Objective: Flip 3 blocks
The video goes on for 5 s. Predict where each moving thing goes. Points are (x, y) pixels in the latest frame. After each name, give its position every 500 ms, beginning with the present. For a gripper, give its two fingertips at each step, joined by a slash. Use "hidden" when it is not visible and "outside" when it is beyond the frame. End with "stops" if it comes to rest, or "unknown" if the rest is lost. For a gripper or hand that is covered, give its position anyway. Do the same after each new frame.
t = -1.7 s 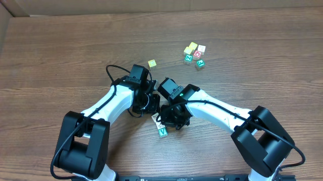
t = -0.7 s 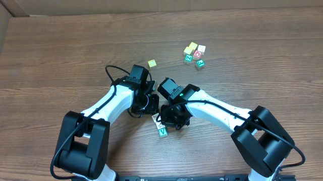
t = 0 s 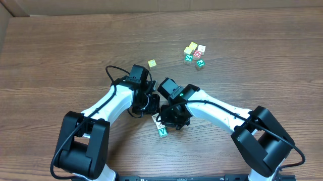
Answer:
robot's left gripper: (158, 111)/(158, 111) (149, 93)/(149, 93) (110, 89)/(111, 88) (99, 98)/(115, 82) stops
robot's right gripper: (167, 125)/(168, 125) (172, 117)/(175, 117) (154, 105)/(157, 105) (138, 123)/(138, 123) (140, 119)/(140, 119) (145, 121)/(145, 121) (150, 119)/(150, 119) (151, 119)/(151, 119) (154, 120)/(154, 120) (157, 119)/(157, 119) (154, 116)/(154, 116)

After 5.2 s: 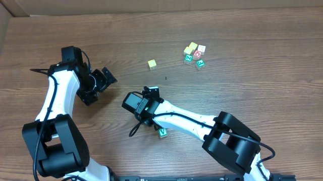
robot's right gripper: (155, 114)/(155, 114) (157, 115)/(157, 115) (162, 110)/(162, 110) (178, 125)/(178, 125) (158, 136)/(158, 136) (151, 134)/(151, 134) (151, 132)/(151, 132) (154, 132)/(154, 132) (157, 130)/(157, 130) (150, 133)/(150, 133) (170, 112)/(170, 112)

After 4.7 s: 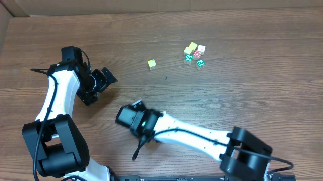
robot's right gripper: (150, 128)/(150, 128) (178, 113)/(178, 113) (171, 116)/(171, 116) (168, 119)/(168, 119) (168, 120)/(168, 120) (168, 120)/(168, 120) (172, 122)/(172, 122) (175, 127)/(175, 127) (173, 135)/(173, 135) stops

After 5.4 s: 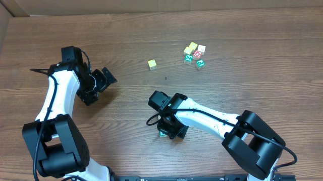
robot's right gripper: (170, 135)/(170, 135) (178, 136)/(178, 136) (176, 107)/(199, 105) (180, 103)/(203, 100) (180, 103)/(203, 100) (179, 99)/(202, 96) (183, 85)/(210, 82) (235, 71)/(265, 74) (307, 94)/outside (285, 101)/(316, 101) (270, 98)/(298, 94)

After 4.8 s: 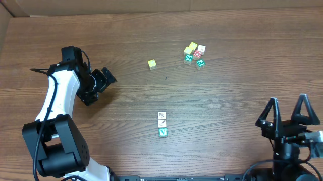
robot's left gripper: (99, 98)/(115, 82) (99, 98)/(115, 82) (99, 98)/(115, 82) (99, 98)/(115, 82) (99, 98)/(115, 82) (97, 94)/(114, 78) (69, 88)/(93, 73) (61, 131)/(90, 121) (49, 136)/(80, 131) (54, 107)/(84, 109) (84, 104)/(106, 98)
robot's right gripper: (273, 97)/(302, 94) (253, 97)/(279, 94) (231, 106)/(258, 99) stops

